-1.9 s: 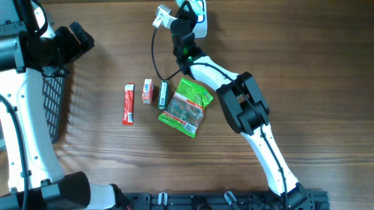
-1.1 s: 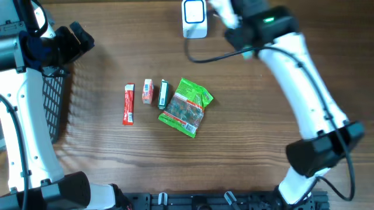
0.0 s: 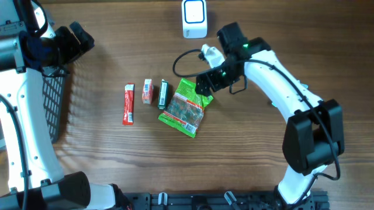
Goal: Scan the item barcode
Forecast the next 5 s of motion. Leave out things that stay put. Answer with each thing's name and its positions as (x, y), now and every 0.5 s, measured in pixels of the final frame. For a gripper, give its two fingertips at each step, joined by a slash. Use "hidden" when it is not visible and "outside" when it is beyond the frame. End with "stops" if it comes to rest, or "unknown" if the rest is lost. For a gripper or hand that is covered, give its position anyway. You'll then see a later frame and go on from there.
green snack bag: (186, 107) (186, 107) (186, 107) (188, 108) (200, 108) (217, 106) (217, 107) (215, 112) (212, 111) (209, 92) (192, 70)
robot's left gripper: (65, 60)/(92, 40) (63, 54)/(91, 34) (120, 68)/(121, 68) (170, 119)/(170, 119) (186, 120)/(187, 120) (193, 113)/(193, 113) (195, 112)/(195, 112) (195, 112)/(195, 112) (195, 112)/(195, 112) (160, 71)/(160, 71) (74, 78)/(96, 58)
robot's right gripper: (196, 92)/(214, 82) (201, 98)/(202, 97) (207, 93)/(219, 87) (204, 97)/(212, 93) (228, 100)/(229, 100) (225, 99)/(240, 97) (220, 101)/(231, 97) (212, 114)/(218, 113) (212, 111)/(215, 111) (211, 93)/(212, 93) (187, 71)/(188, 70)

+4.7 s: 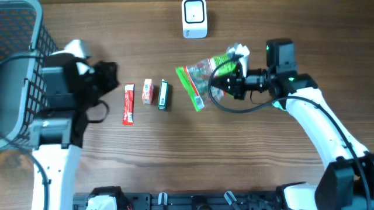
light blue packet: (290, 94) (290, 94) (290, 94) (290, 94) (290, 94) (290, 94) (290, 94) (290, 94) (290, 94) (290, 94) (299, 96)
green snack bag: (207, 79) (183, 64) (159, 49) (173, 21) (181, 2) (179, 2) (202, 29) (231, 62) (255, 88) (255, 88) (262, 89)
robot's left gripper: (113, 67)/(117, 65) (74, 79)/(96, 59) stops
robot's right gripper: (210, 80)/(210, 80) (178, 74)/(178, 72) (164, 47)/(164, 45) outside outside outside outside (255, 56)/(256, 56) (244, 68)/(265, 63) (224, 75)/(224, 75) (265, 107)/(265, 107)

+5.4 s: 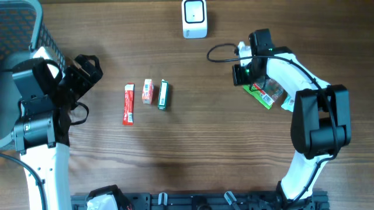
light blue packet: (299, 96) (304, 98) hidden (312, 101) stops
green snack bag: (266, 89) (273, 90) (280, 90) (283, 86) stops
slim dark green box: (163, 94) (163, 94) (163, 94) (163, 94) hidden hidden hidden hidden hidden (210, 103) (211, 103)
robot's right gripper: (235, 79)/(235, 79) (254, 82)/(255, 81) (232, 69)/(240, 68) (159, 101)/(180, 100) (157, 93)/(171, 93) (157, 92)/(169, 92) (159, 93)/(169, 93) (162, 95)/(168, 94) (185, 99)/(189, 96) (206, 103)/(218, 96) (203, 109)/(219, 101)

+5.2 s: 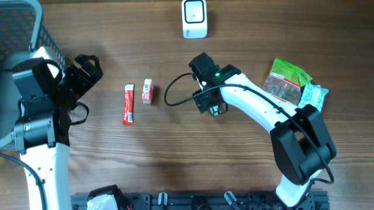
slim dark green box: (211, 103) (211, 102) (211, 102) (208, 104) (204, 107) (202, 108) (202, 109) hidden (196, 107) stops
robot's right gripper: (202, 103)/(218, 95) (202, 94)/(216, 88) (200, 95)/(210, 91) (199, 98)/(208, 95) (191, 102)/(202, 100) (190, 108)/(204, 106) (195, 117)/(210, 115) (165, 125)/(182, 124) (164, 120)/(177, 117) (190, 79)/(192, 78) (197, 94)/(199, 94)

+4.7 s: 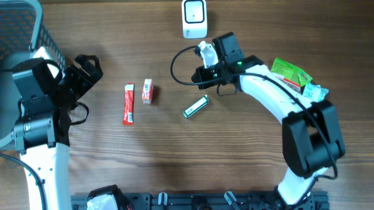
slim dark green box: (196, 107) (197, 110) (198, 112) (198, 112) (197, 112) (197, 111) (204, 109) (209, 105) (214, 103) (218, 100) (220, 100)
robot's right gripper: (193, 79)/(193, 79) (202, 106)/(205, 105) (205, 117)/(212, 116) (193, 117)/(204, 110) (194, 119)/(206, 111) (197, 117)/(206, 112) (206, 113)/(212, 110) (208, 110)/(215, 107) (212, 108)/(218, 105) (218, 104)/(223, 102) (221, 104)/(225, 103)

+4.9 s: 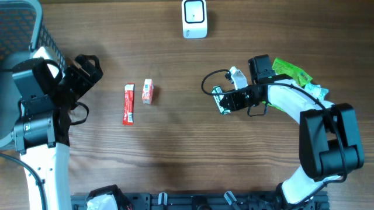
slim dark green box: (221, 100) (217, 101) (228, 100) (239, 98) (236, 98) (230, 98) (224, 97) (221, 98) hidden hidden hidden
robot's right gripper: (221, 104)/(225, 103) (217, 105)/(220, 104) (207, 104)/(208, 103) (236, 103)/(239, 103) (240, 101)/(243, 100) (229, 101)/(233, 100) (208, 101)/(226, 96) (215, 104)/(234, 102) (222, 102)/(229, 101) (228, 94)/(236, 91) (217, 21)/(224, 18)

